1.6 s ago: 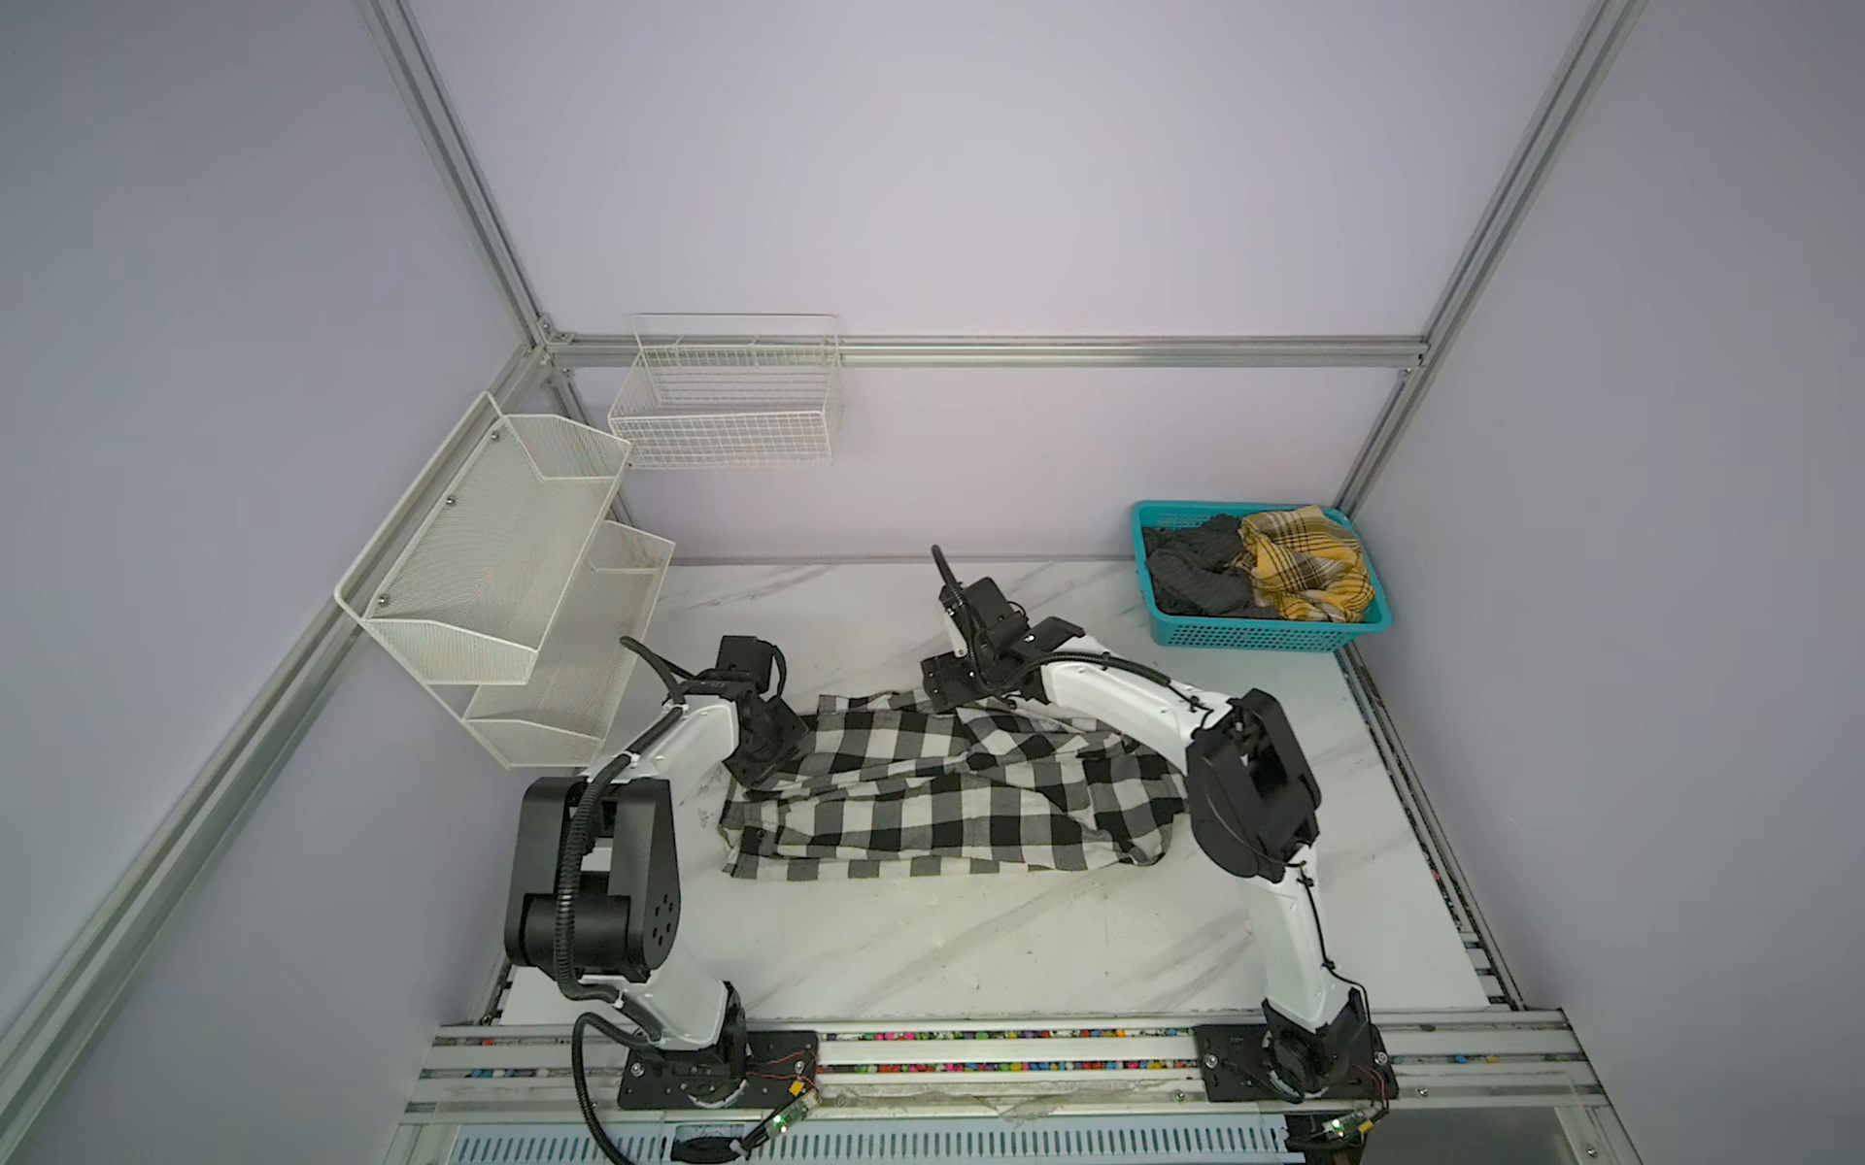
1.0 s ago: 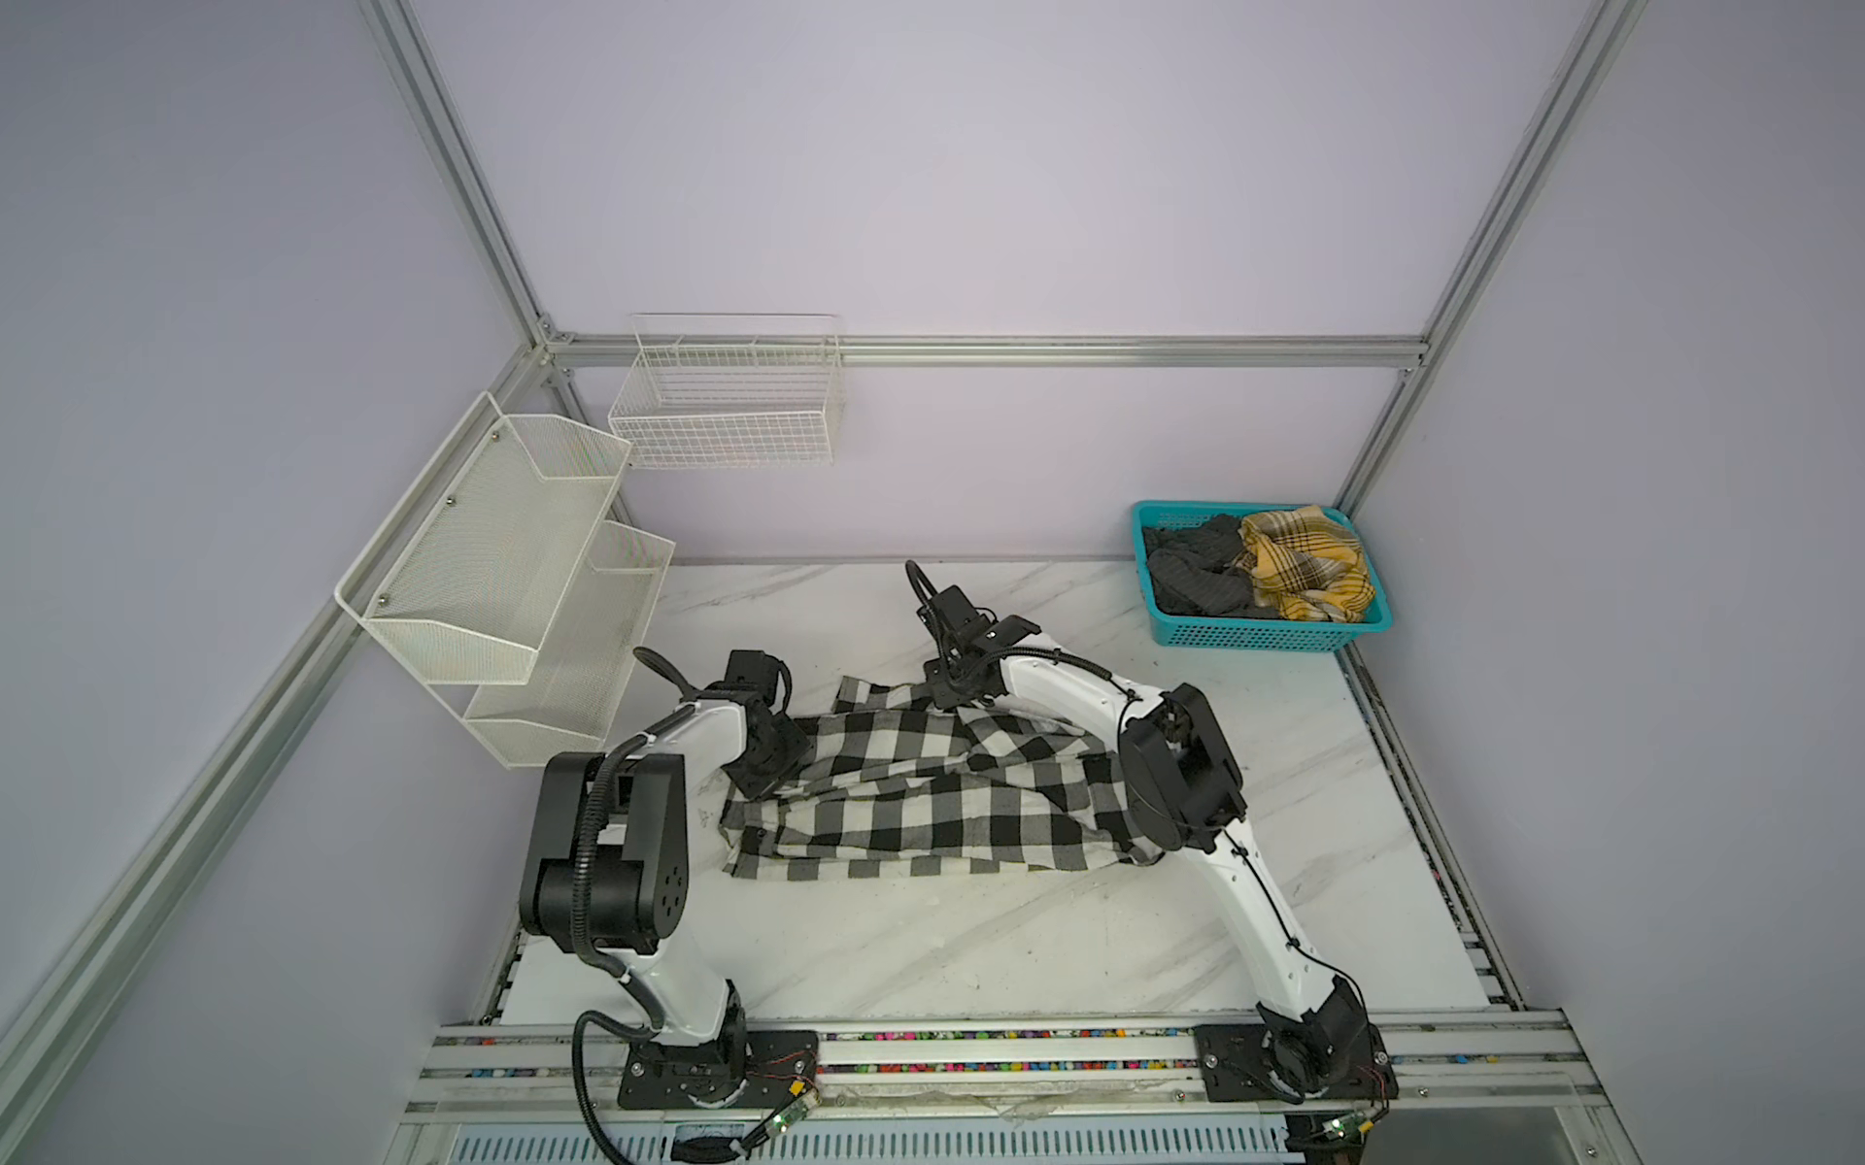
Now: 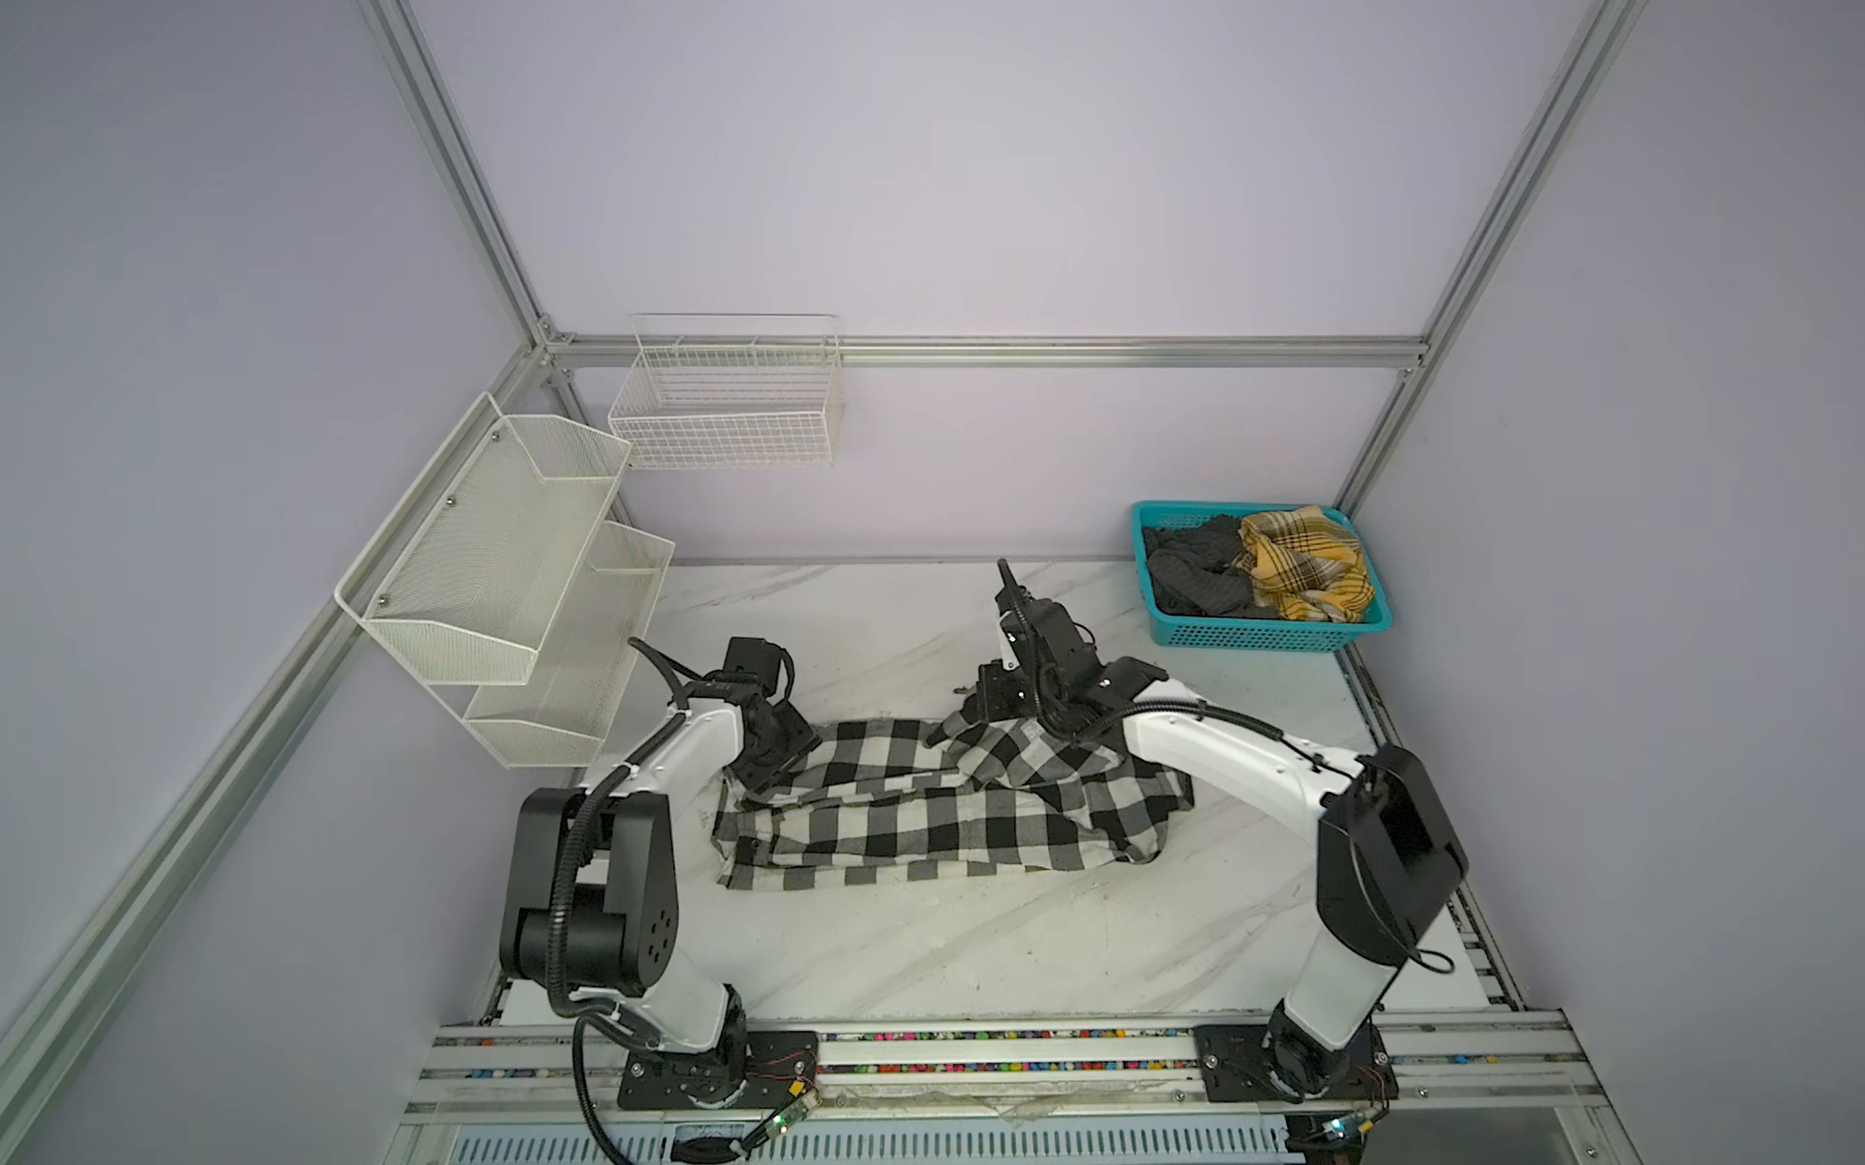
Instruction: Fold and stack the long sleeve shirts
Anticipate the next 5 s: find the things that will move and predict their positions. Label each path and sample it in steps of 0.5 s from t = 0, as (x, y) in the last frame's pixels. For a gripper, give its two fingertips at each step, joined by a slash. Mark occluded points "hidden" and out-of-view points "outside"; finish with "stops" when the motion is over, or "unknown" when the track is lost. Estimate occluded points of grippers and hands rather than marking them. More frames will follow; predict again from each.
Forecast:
robot's left gripper: (777, 773)/(809, 746) (846, 750)/(877, 733) (892, 739)/(916, 725) (896, 737)/(919, 723) (923, 664)/(954, 644) (929, 684)/(961, 671) (939, 734)/(970, 723) (937, 736)/(969, 724) (951, 777)/(984, 764) (963, 811)/(992, 799) (982, 796)/(1010, 784)
robot's right gripper: (982, 683)/(982, 683) (1025, 807)/(1055, 805) (997, 740)/(1037, 743) (993, 750)/(1010, 750) (993, 721)/(994, 721) (1016, 818)/(1040, 815) (988, 797)/(1018, 798) (992, 771)/(992, 771) (1024, 834)/(1051, 832) (1037, 834)/(1055, 834) (1040, 833)/(1052, 832)

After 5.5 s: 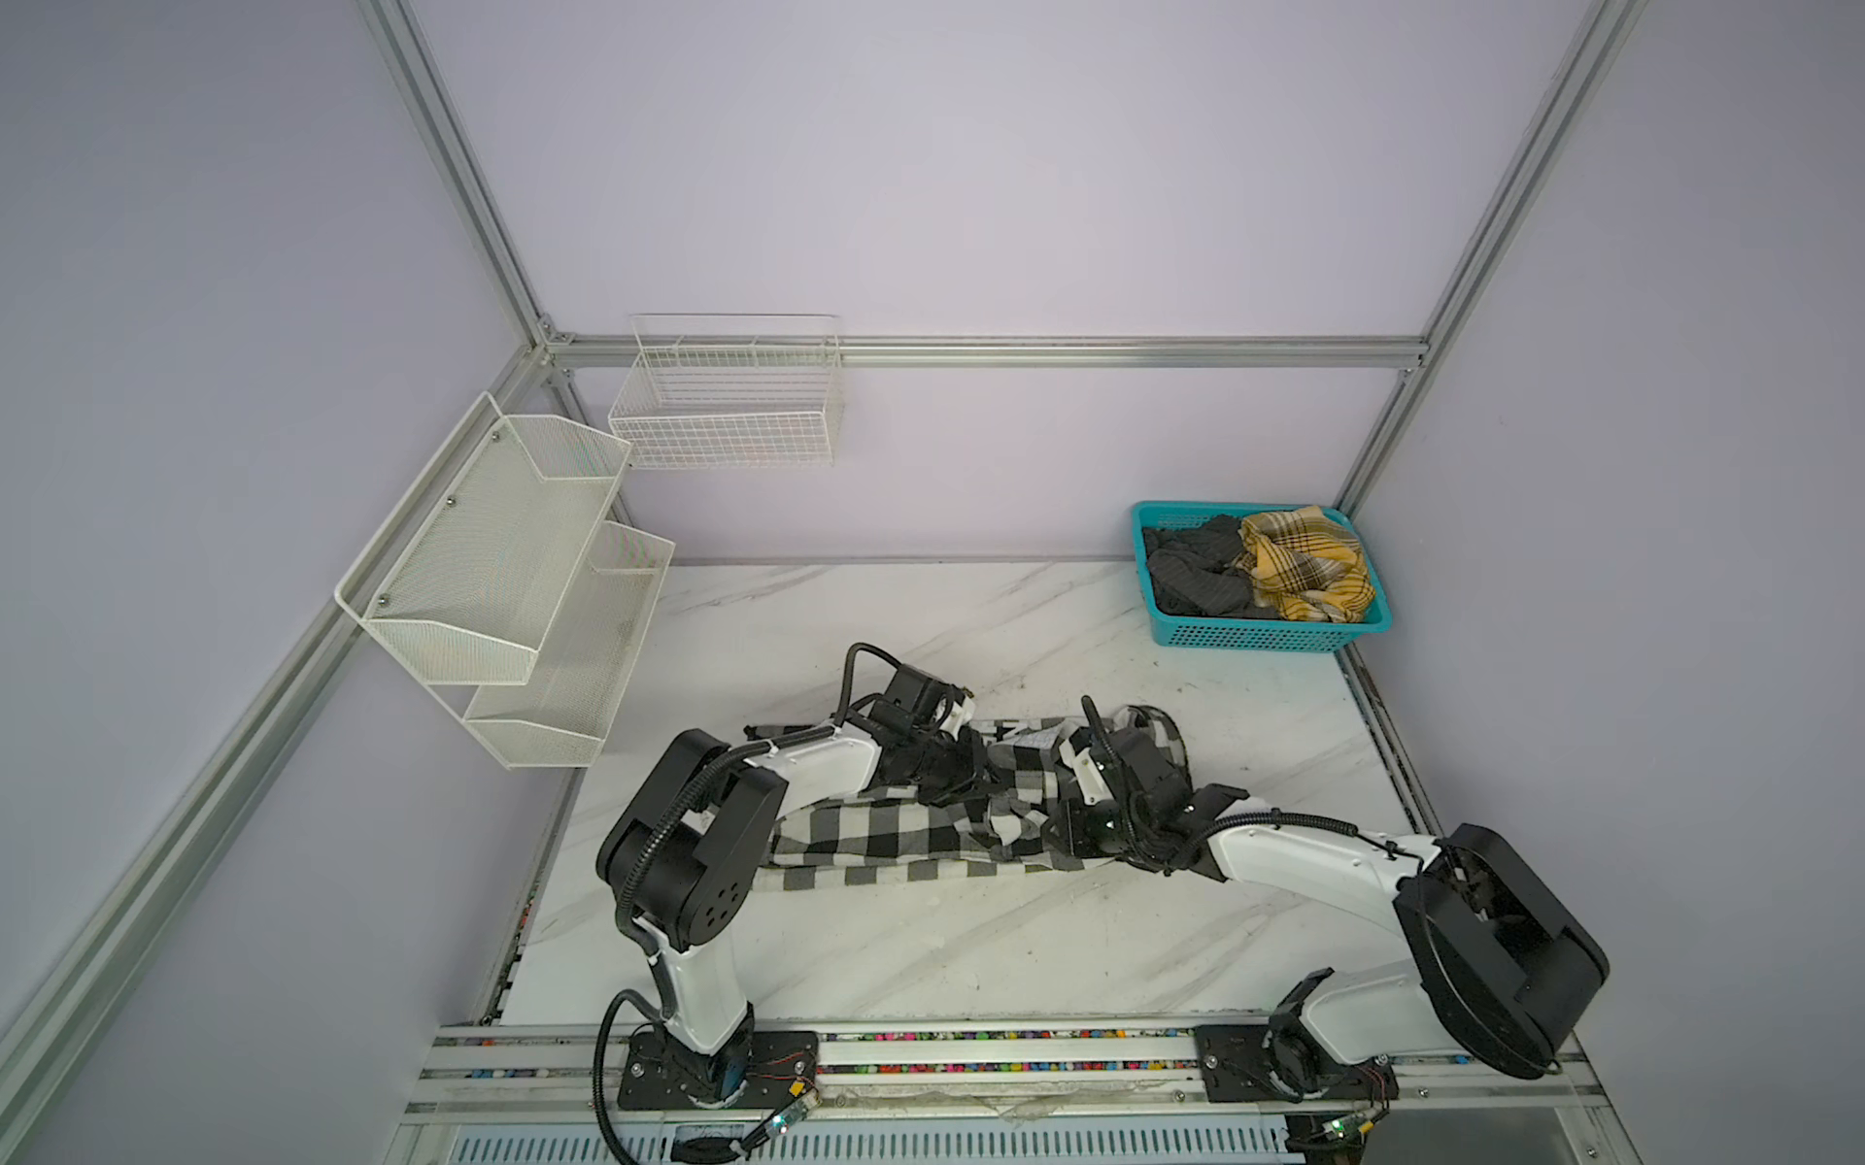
robot's left gripper: (1002, 789)/(1008, 786) (985, 710)/(986, 710) (893, 642)/(895, 642) (860, 695)/(862, 694) (812, 727)/(813, 726) (783, 772)/(785, 771) (764, 765)/(766, 763) (759, 777)/(761, 775) (749, 763)/(762, 753) (741, 775)/(768, 753) (817, 770)/(818, 769)
robot's right gripper: (1041, 834)/(1052, 833) (1072, 688)/(1108, 699) (1104, 694)/(1133, 711) (1096, 718)/(1130, 734) (1109, 740)/(1134, 752) (1107, 741)/(1131, 750) (1101, 729)/(1125, 737) (1089, 729)/(1123, 740) (1096, 732)/(1134, 743) (1079, 812)/(1110, 813) (1067, 818)/(1085, 821)

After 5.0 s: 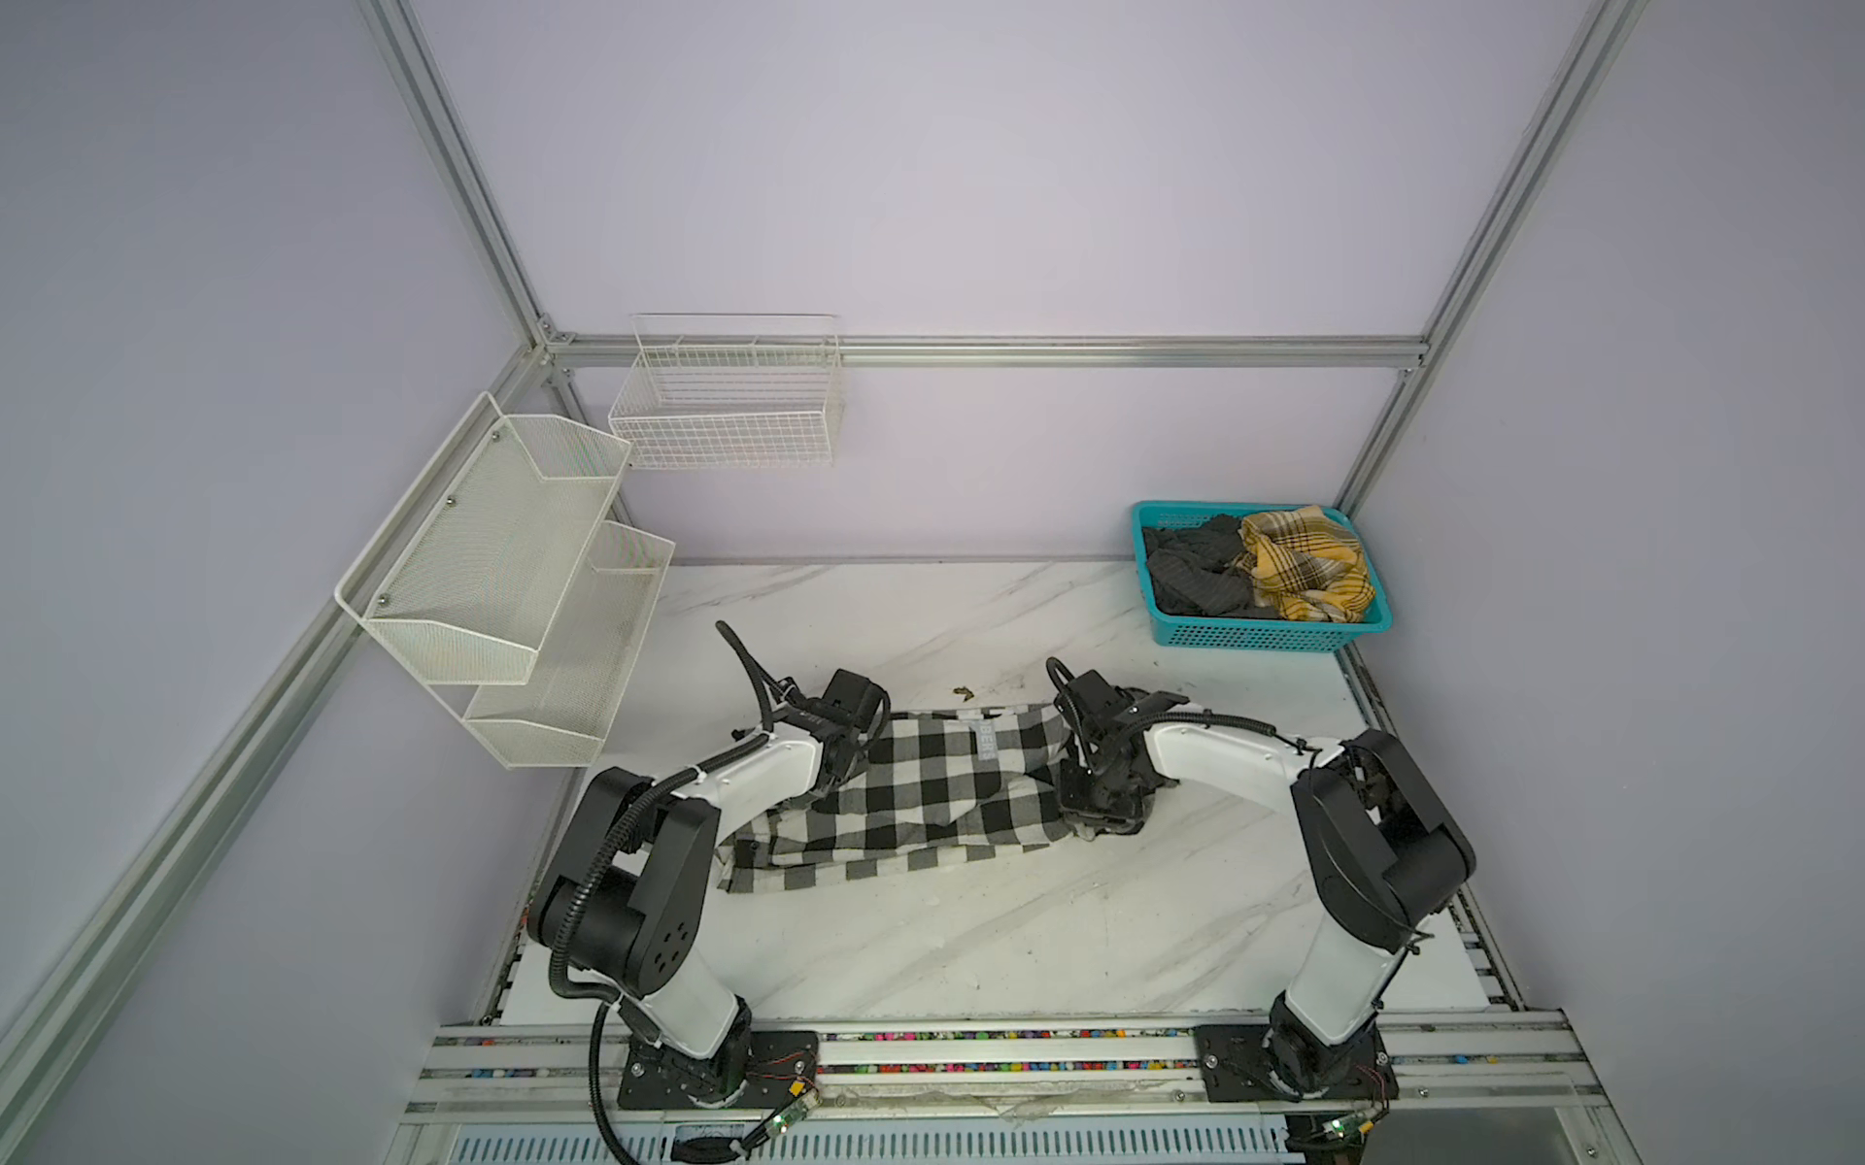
black and white checkered shirt: (941, 789) (934, 762) (930, 778) (946, 767) (984, 769) stops
robot's left gripper: (817, 770)/(818, 769) (903, 817)/(929, 812) (826, 769)/(850, 761) (854, 820)/(872, 816) (901, 845)/(922, 840) (936, 797)/(955, 792) (928, 829)/(945, 826) (914, 840)/(932, 837) (911, 825)/(933, 822) (913, 808)/(934, 804) (901, 837)/(922, 833)
robot's right gripper: (1067, 818)/(1085, 821) (1040, 688)/(1068, 693) (977, 778)/(1003, 780) (999, 738)/(1023, 745) (1062, 629)/(1092, 638) (1044, 627)/(1071, 634) (1006, 616)/(1007, 616) (994, 626)/(1001, 630) (1019, 610)/(1047, 620) (1027, 624)/(1032, 625) (1014, 629)/(1022, 631)

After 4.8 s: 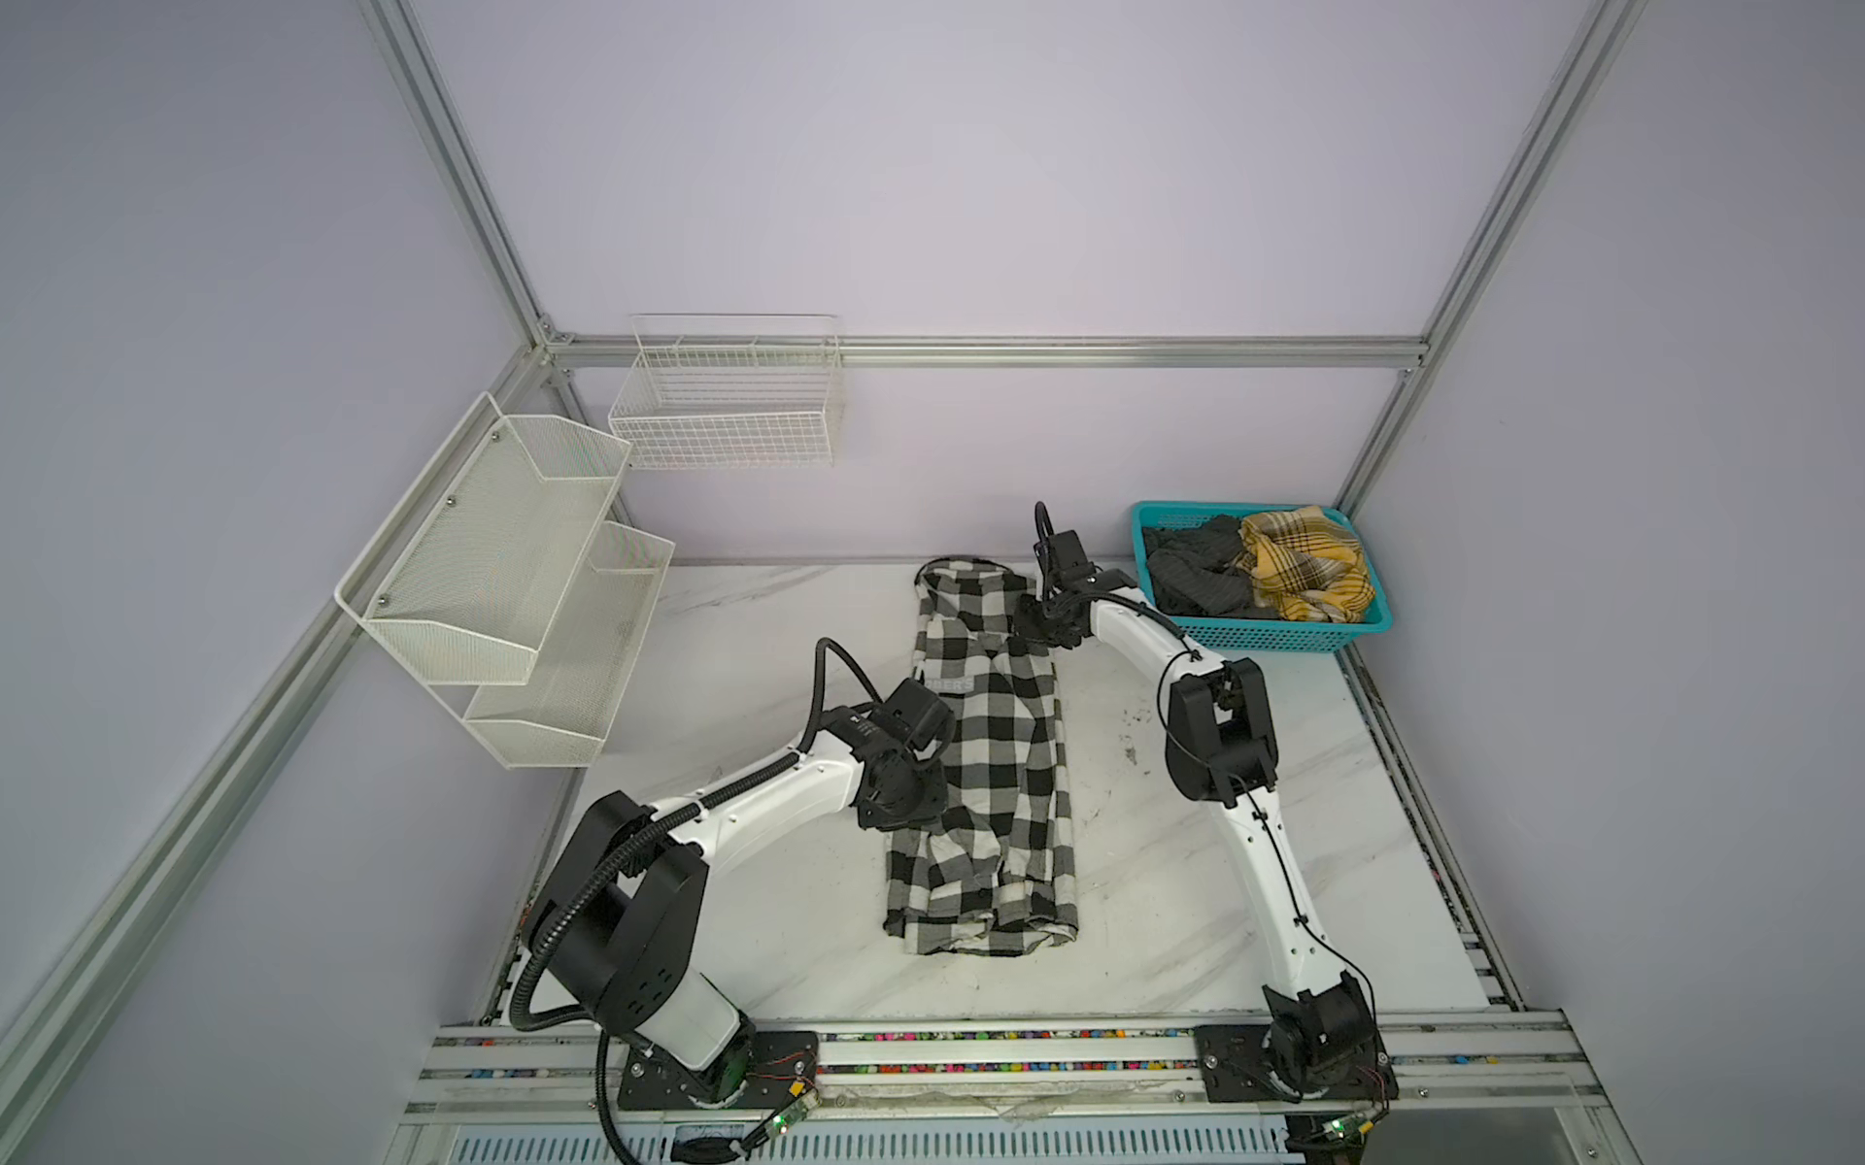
robot's left gripper: (914, 817)/(933, 813) (893, 818)/(919, 811) (868, 835)/(906, 822) (859, 913)/(889, 895) (887, 905)/(914, 885) (917, 904)/(938, 890) (897, 923)/(920, 908) (911, 914)/(936, 899) (910, 917)/(928, 906) stops
robot's right gripper: (1020, 632)/(1024, 633) (1007, 624)/(1034, 627) (1044, 782)/(1090, 788) (1077, 872)/(1113, 881) (1064, 882)/(1097, 893) (1064, 898)/(1092, 909) (1065, 903)/(1088, 912) (1064, 908)/(1084, 916) stops

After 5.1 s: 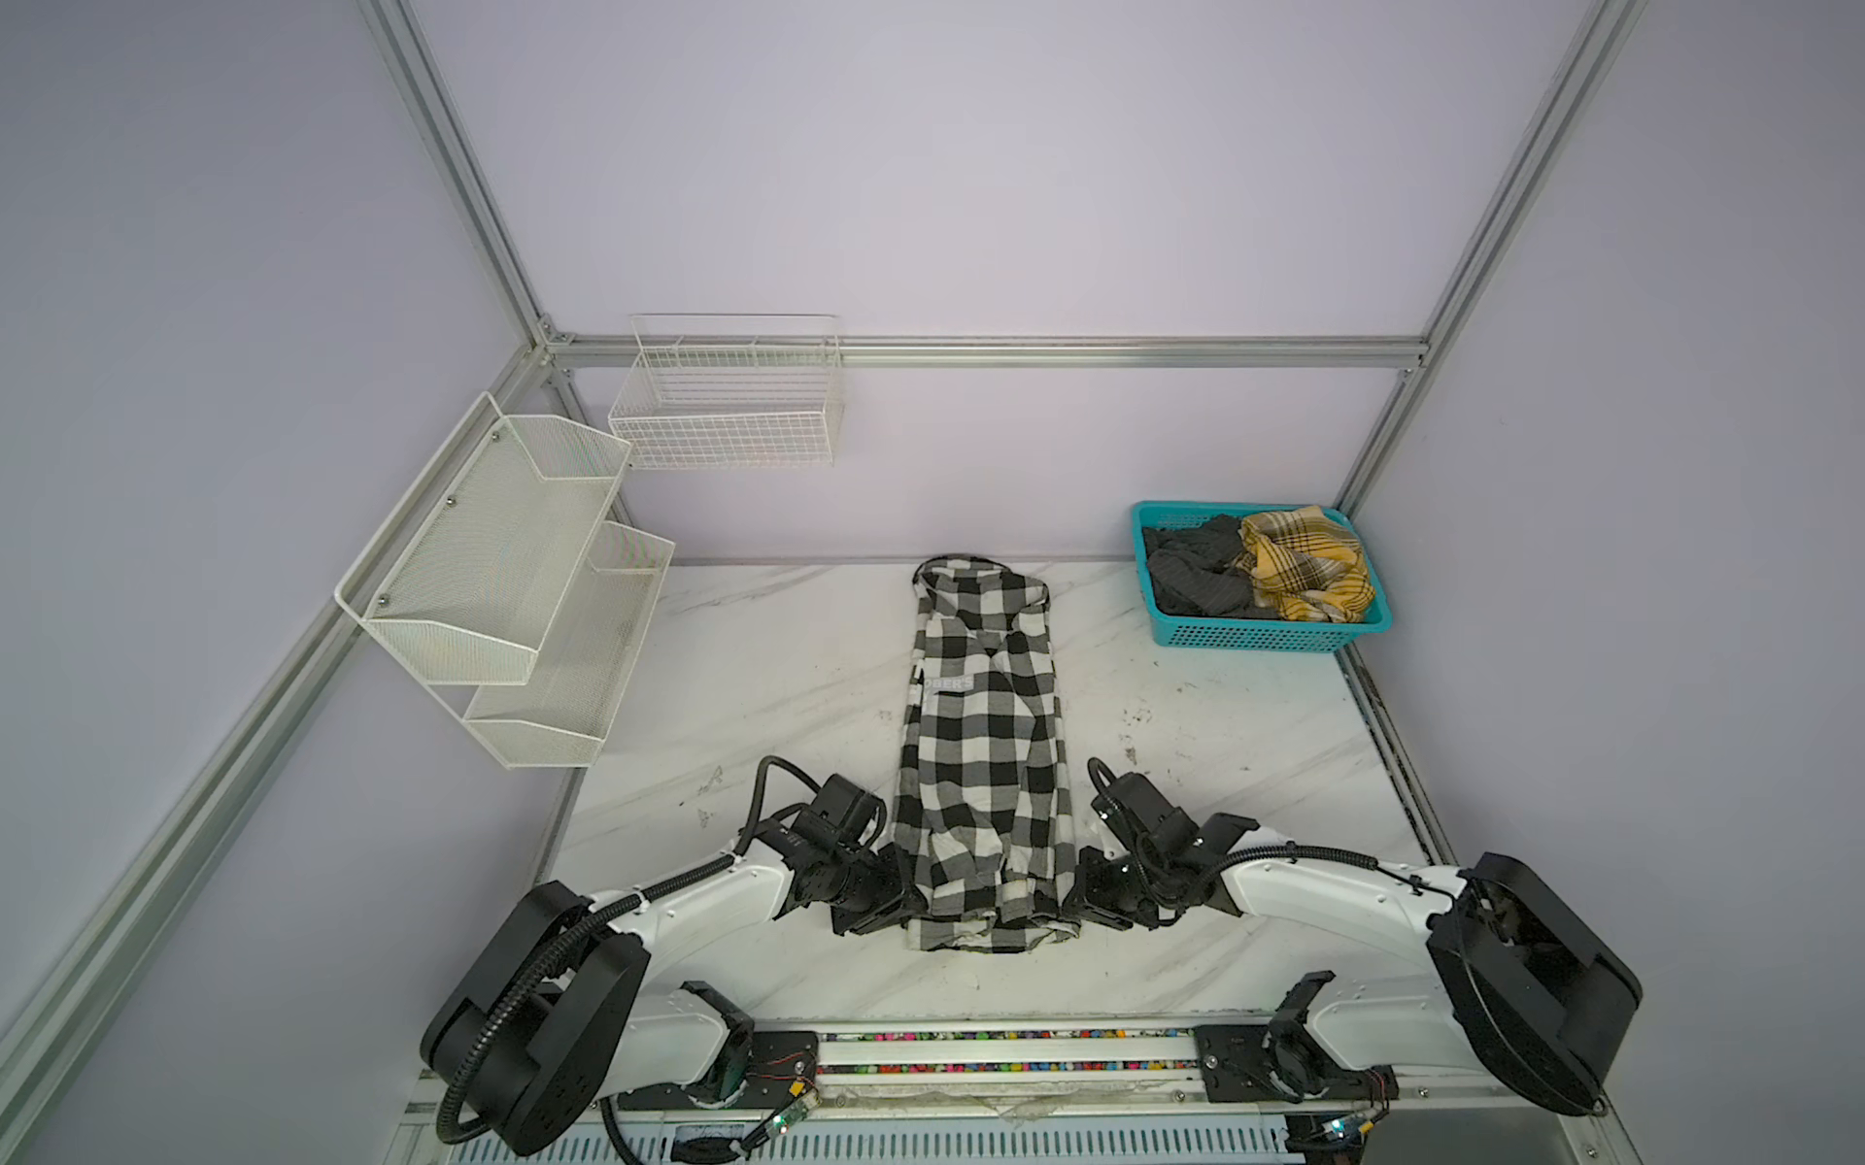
black and white checkered shirt: (985, 760) (985, 760) (982, 760) (989, 760) (995, 760) (995, 723) (999, 687) (1007, 666) stops
robot's left gripper: (910, 918)/(924, 910) (907, 915)/(922, 907) (911, 914)/(912, 914) (918, 968)/(919, 968) (938, 915)/(939, 914) (936, 761)/(937, 760) (950, 697)/(950, 696) (952, 686)/(974, 671) (911, 614)/(930, 599) (978, 706)/(980, 705) (976, 672)/(986, 667)
robot's right gripper: (1064, 910)/(1072, 913) (1063, 910)/(1071, 913) (1062, 910)/(1062, 910) (1075, 939)/(1075, 939) (1084, 892)/(1084, 892) (1051, 717)/(1051, 717) (1056, 688)/(1056, 688) (1052, 664)/(1078, 677) (1072, 612)/(1093, 621) (1012, 679)/(1021, 682) (1021, 667)/(1029, 670)

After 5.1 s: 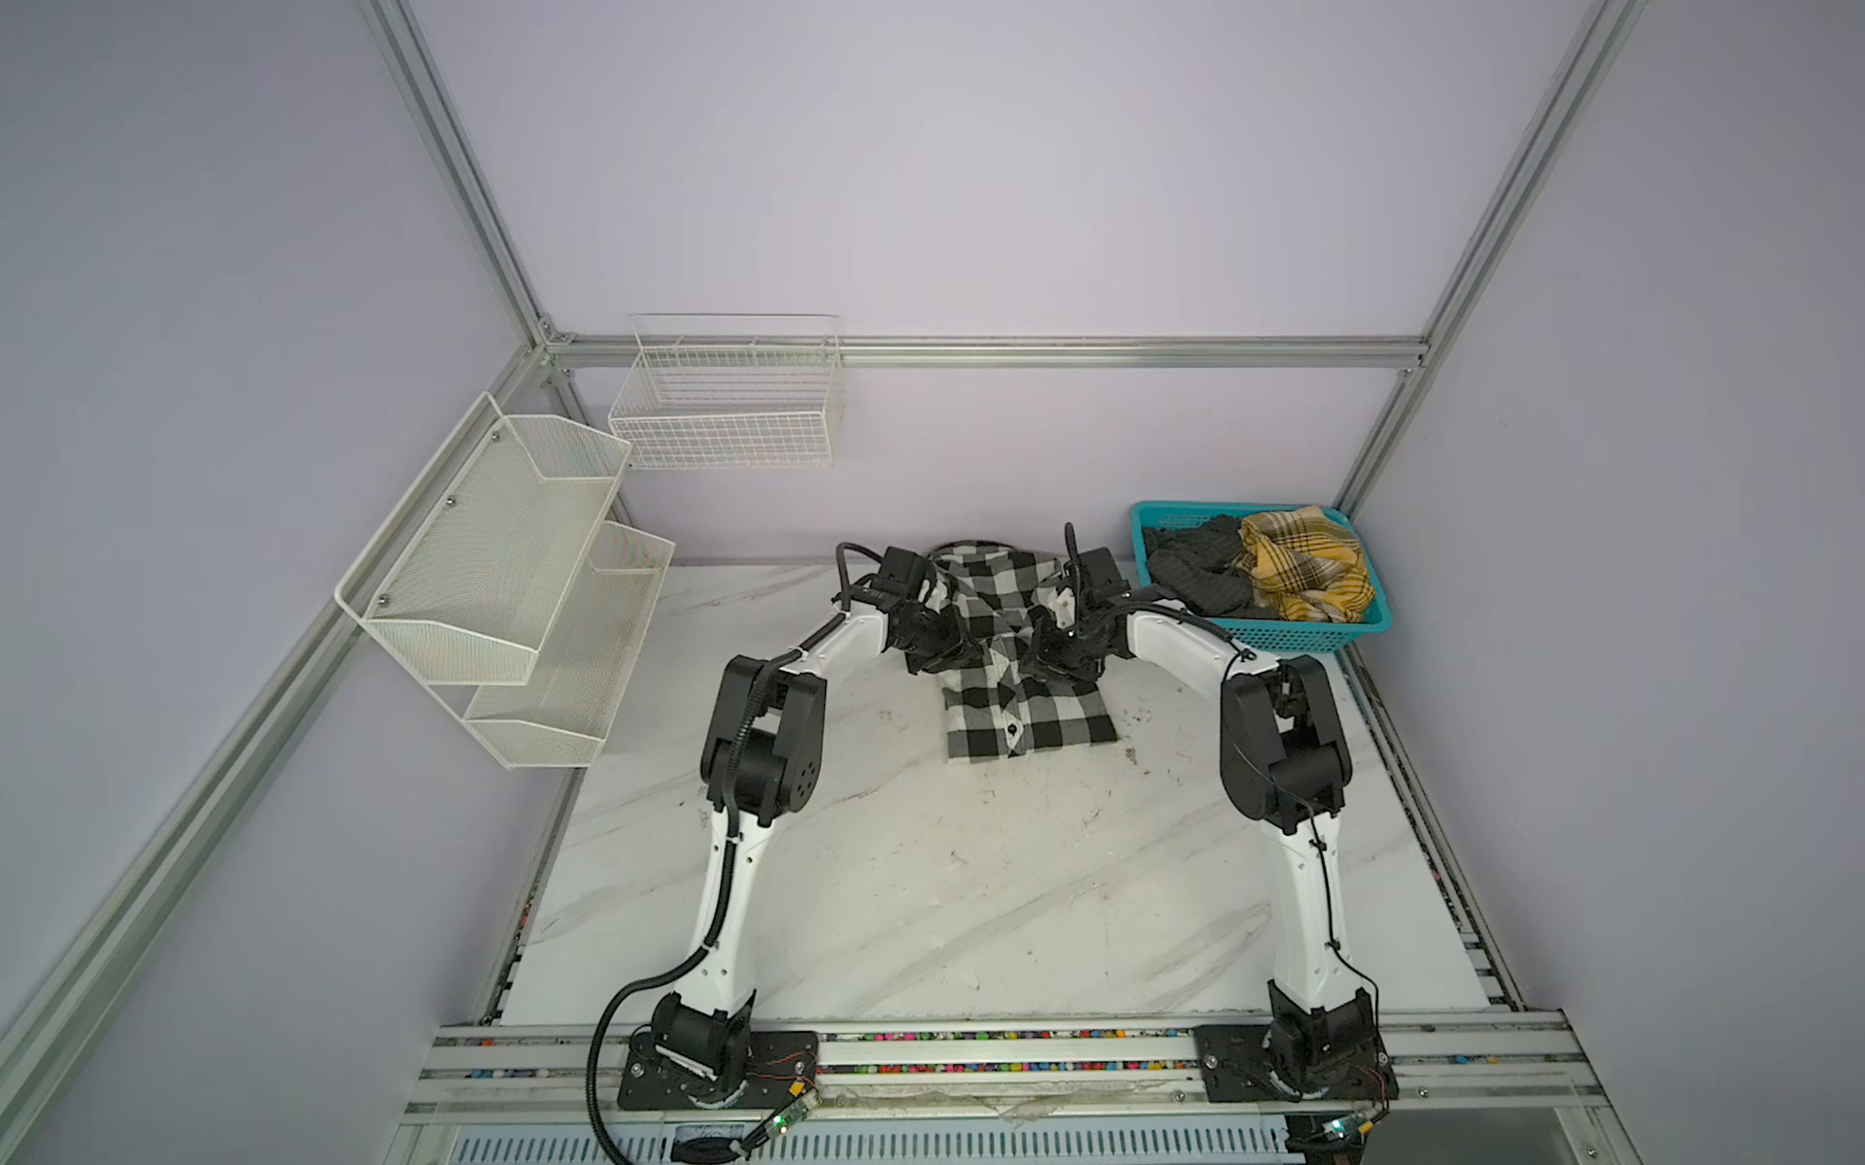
black and white checkered shirt: (1014, 652) (1014, 652) (1014, 652) (1016, 652) (1031, 662) (1018, 718) (997, 760) stops
robot's left gripper: (973, 658)/(986, 651) (945, 659)/(976, 640) (920, 751)/(954, 725) (937, 748)/(966, 725) (958, 745)/(959, 744) (928, 811)/(929, 810) (904, 855)/(934, 838) (899, 818)/(923, 803) (967, 762)/(987, 750) (970, 740)/(986, 731) (931, 728)/(962, 713)
robot's right gripper: (1020, 666)/(1033, 672) (1057, 646)/(1085, 656) (1073, 676)/(1087, 679) (1093, 689)/(1093, 689) (1095, 702)/(1095, 702) (1115, 767)/(1115, 767) (1109, 755)/(1140, 760) (1053, 756)/(1059, 757) (1020, 749)/(1025, 749) (1043, 711)/(1073, 716) (1075, 799)/(1111, 801)

